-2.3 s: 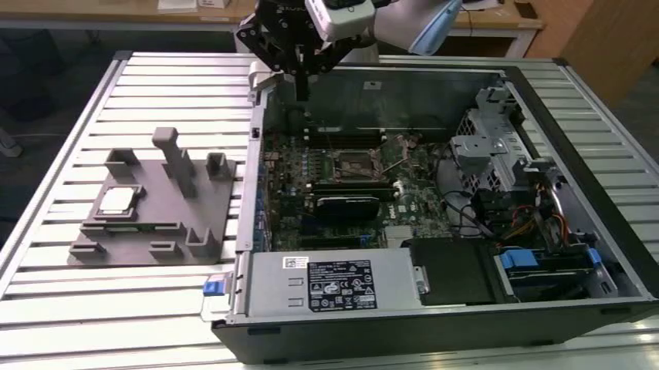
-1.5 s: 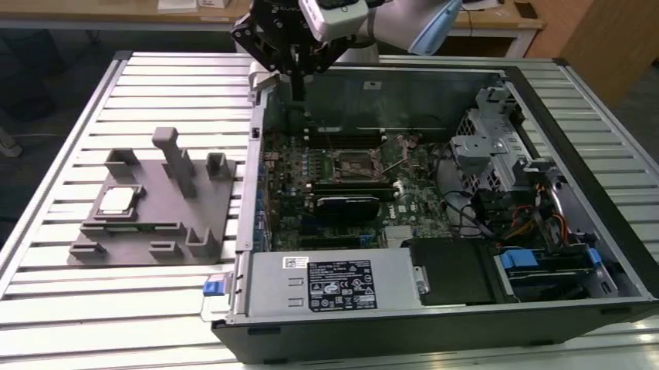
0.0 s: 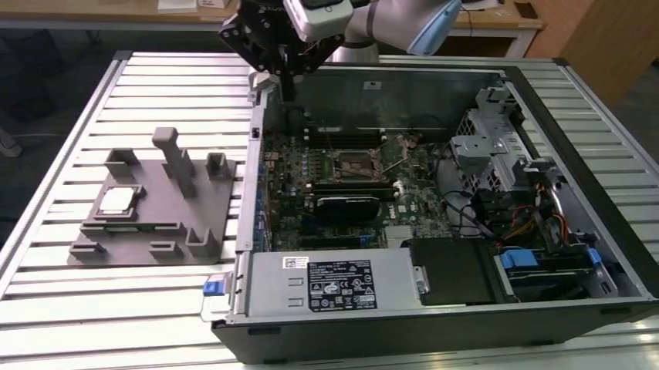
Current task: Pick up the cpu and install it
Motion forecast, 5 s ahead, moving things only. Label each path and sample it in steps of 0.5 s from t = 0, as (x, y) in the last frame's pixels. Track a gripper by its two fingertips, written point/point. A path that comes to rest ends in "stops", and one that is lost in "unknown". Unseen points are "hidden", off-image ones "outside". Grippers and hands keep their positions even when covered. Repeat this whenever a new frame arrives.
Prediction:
gripper: (290, 106)/(290, 106) (289, 107)/(288, 107) (287, 107)/(287, 107) (285, 107)/(284, 107) (280, 107)/(280, 107) (275, 107)/(274, 107) (267, 107)/(266, 107) (259, 107)/(258, 107) (252, 107)/(251, 107) (245, 107)/(244, 107) (241, 107)/(240, 107)

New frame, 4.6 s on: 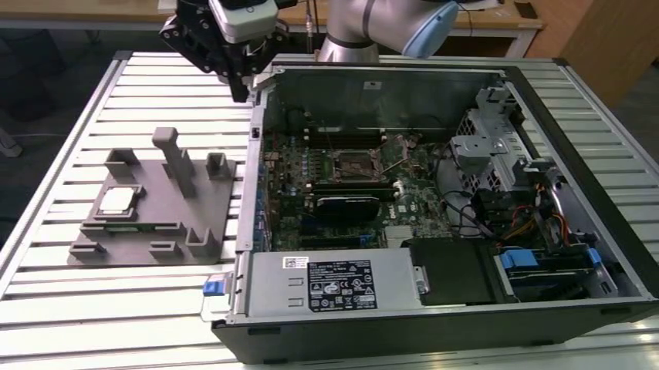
gripper: (244, 107)/(243, 107) (240, 107)/(240, 107) (236, 107)/(235, 107) (231, 107)/(230, 107) (226, 107)/(225, 107) (220, 107)/(220, 107) (214, 107)/(214, 107) (209, 107)/(209, 107) (203, 107)/(202, 107) (197, 108)/(197, 108) (194, 109)/(193, 109)

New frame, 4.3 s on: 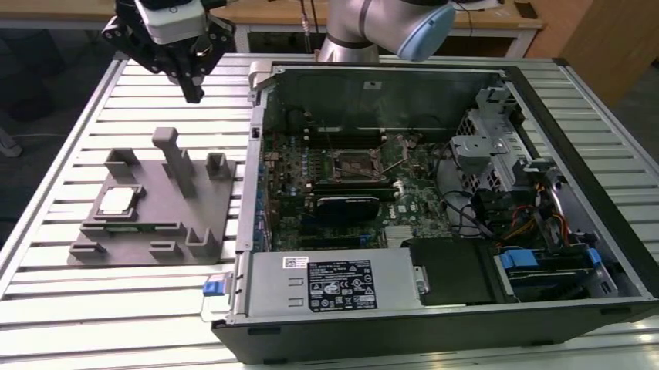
gripper: (199, 108)/(199, 108) (195, 108)/(194, 108) (192, 109)/(192, 109) (188, 110)/(188, 110) (184, 111)/(184, 111) (181, 113)/(180, 113) (178, 114)/(177, 114) (174, 116)/(173, 116) (169, 117)/(168, 117) stops

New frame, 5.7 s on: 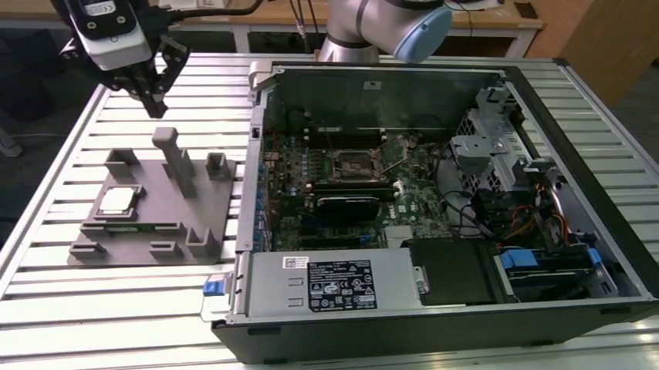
gripper: (164, 122)/(163, 122) (161, 124)/(161, 124) (158, 126)/(157, 126) (154, 129)/(154, 129) (151, 130)/(151, 130) (149, 133)/(148, 133) (146, 134)/(146, 134) (144, 136)/(144, 136) (140, 138)/(140, 138) (135, 141)/(134, 140) (131, 143)/(130, 143)

